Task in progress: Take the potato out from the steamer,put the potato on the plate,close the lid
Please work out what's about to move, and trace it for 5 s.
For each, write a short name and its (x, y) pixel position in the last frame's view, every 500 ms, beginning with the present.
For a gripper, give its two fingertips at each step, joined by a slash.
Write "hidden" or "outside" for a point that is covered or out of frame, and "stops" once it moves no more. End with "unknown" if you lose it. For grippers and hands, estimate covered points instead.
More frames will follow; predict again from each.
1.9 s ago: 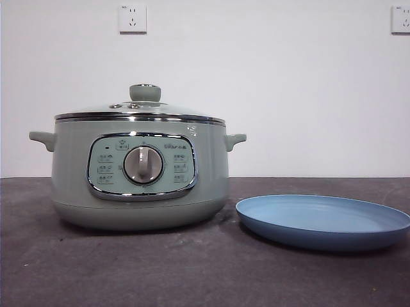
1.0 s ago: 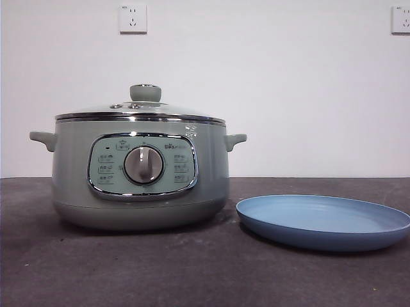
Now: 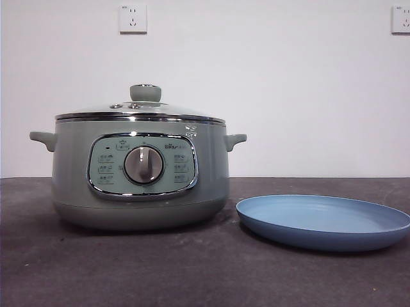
glass steamer lid with knob: (140, 109) (140, 109) (140, 109) (140, 109) (140, 109) (141, 109) (141, 109) (127, 65) (74, 10) hidden hidden
left gripper: outside outside outside (127, 70)/(163, 56) (130, 88)/(167, 78) (136, 101)/(164, 97) (138, 102)/(160, 99) (122, 48)/(147, 45) outside outside outside
right gripper: outside outside outside outside outside outside outside (349, 0)/(382, 6) (258, 0)/(300, 30) (169, 21)/(218, 62) (128, 87)/(181, 102)

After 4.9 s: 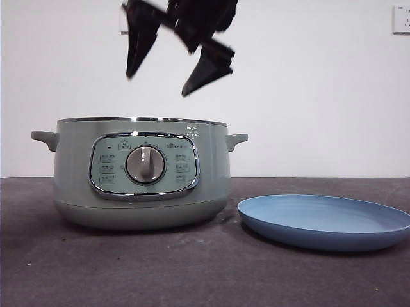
glass steamer lid with knob: hidden hidden hidden hidden hidden hidden hidden hidden hidden (74, 11) (104, 46)
orange-brown potato: hidden hidden hidden hidden (229, 16) (307, 65) (326, 142) (322, 194) (321, 206) (319, 205) (318, 205)
right gripper: (129, 78)/(183, 95) (120, 124)/(170, 126) (122, 144)/(165, 147) (132, 127)/(172, 131) outside (300, 88)/(350, 74) (296, 137)/(345, 128) (292, 189)/(339, 182) (292, 201)/(339, 195) (286, 180)/(342, 184) (298, 85)/(357, 103)

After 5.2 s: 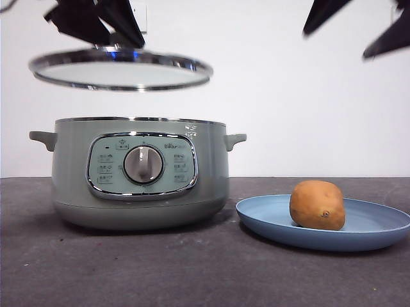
glass steamer lid with knob: (121, 67) (140, 102) (140, 109) stops
left gripper: (117, 48)/(142, 47) (137, 94)/(160, 91) (136, 101)/(160, 99) (118, 83)/(157, 74) (76, 6)/(112, 0) outside outside outside outside outside outside
right gripper: (306, 34)/(365, 57) outside outside (383, 0)/(405, 10) (377, 0)/(393, 30) (370, 0)/(389, 20) (362, 0)/(379, 3) stops

